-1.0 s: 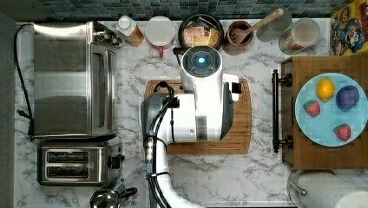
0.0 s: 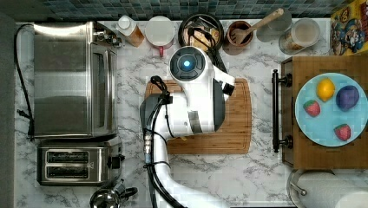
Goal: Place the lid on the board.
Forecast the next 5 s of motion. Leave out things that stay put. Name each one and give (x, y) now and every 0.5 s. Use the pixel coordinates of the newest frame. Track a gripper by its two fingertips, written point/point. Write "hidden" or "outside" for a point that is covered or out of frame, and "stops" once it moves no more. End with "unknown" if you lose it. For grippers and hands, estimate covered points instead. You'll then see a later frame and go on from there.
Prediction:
gripper: (211, 93)/(206, 81) (220, 96)/(214, 84) (232, 109)/(227, 97) (235, 112)/(230, 100) (236, 111)/(232, 100) (234, 119)/(230, 108) (237, 121)/(229, 102) (233, 120)/(225, 98) (233, 116)/(225, 94) (234, 114)/(226, 91) (234, 113)/(226, 91)

